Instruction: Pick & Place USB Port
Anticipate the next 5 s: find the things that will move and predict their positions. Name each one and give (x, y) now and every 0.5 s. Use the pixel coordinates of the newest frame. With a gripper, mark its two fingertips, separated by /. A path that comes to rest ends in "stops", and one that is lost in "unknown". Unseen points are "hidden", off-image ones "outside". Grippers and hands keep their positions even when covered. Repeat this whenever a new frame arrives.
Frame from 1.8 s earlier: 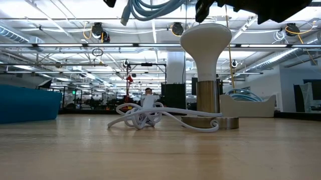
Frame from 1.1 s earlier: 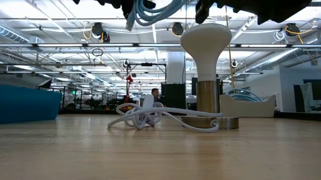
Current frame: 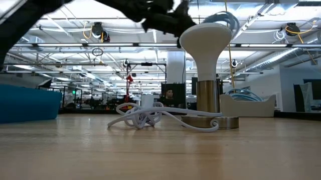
coiled light blue cable: (216, 31) (210, 45) (203, 60) (200, 58) (203, 57) (210, 53) (225, 56) (236, 67) (232, 66) (236, 76) (241, 87)
robot's left gripper: (203, 32)/(203, 30) (193, 65)/(193, 66) (198, 54)/(198, 55) (197, 44)/(197, 44) (201, 41)/(201, 41) (185, 34)/(182, 29) (159, 4)/outside (124, 33)/(120, 28) (120, 16)/(113, 7) (120, 24)/(115, 17) (117, 38)/(112, 32)
robot's right gripper: outside (244, 10)/(246, 17) (229, 41)/(231, 51) (219, 32)/(219, 46) (216, 37)/(216, 49) (217, 39)/(217, 41) (235, 47)/(235, 47) (249, 56)/(249, 56) (236, 56)/(236, 56) (240, 62)/(240, 62) (245, 81)/(245, 81)

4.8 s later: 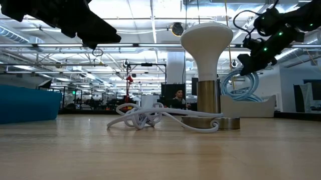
coiled light blue cable: (240, 85) (242, 90) (245, 94) (246, 94) (248, 95) stops
robot's left gripper: (118, 36)/(113, 30) (116, 40)/(111, 34) (114, 40)/(109, 33) (112, 38)/(107, 31) (112, 38)/(106, 32) (111, 44)/(106, 39) (110, 44)/(105, 38) (110, 44)/(105, 38) (109, 43)/(104, 37) stops
robot's right gripper: (242, 74)/(242, 74) (251, 89)/(251, 89) (271, 101)/(271, 101) (272, 105)/(275, 102) (264, 104)/(273, 95) (247, 87)/(257, 84) (233, 71)/(238, 76) (264, 97)/(264, 97) (272, 105)/(272, 105) (273, 101)/(273, 101) (264, 100)/(264, 100)

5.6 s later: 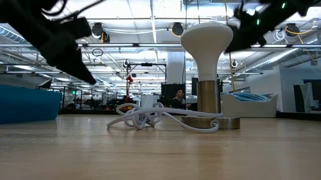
robot's left gripper: (96, 79)/(96, 79) (67, 98)/(68, 100) (71, 82)/(72, 84) (61, 45)/(61, 43) (61, 52)/(63, 50) (63, 54)/(65, 52) (63, 56)/(66, 54) (63, 56)/(66, 54) (65, 62)/(67, 62) (56, 84)/(54, 84) (48, 90)/(45, 89)
robot's right gripper: (228, 59)/(228, 59) (212, 10)/(212, 10) (215, 2)/(215, 2) outside (214, 2)/(214, 2) (226, 12)/(226, 12) (246, 17)/(246, 17) (240, 48)/(240, 48) (240, 50)/(240, 50) stops

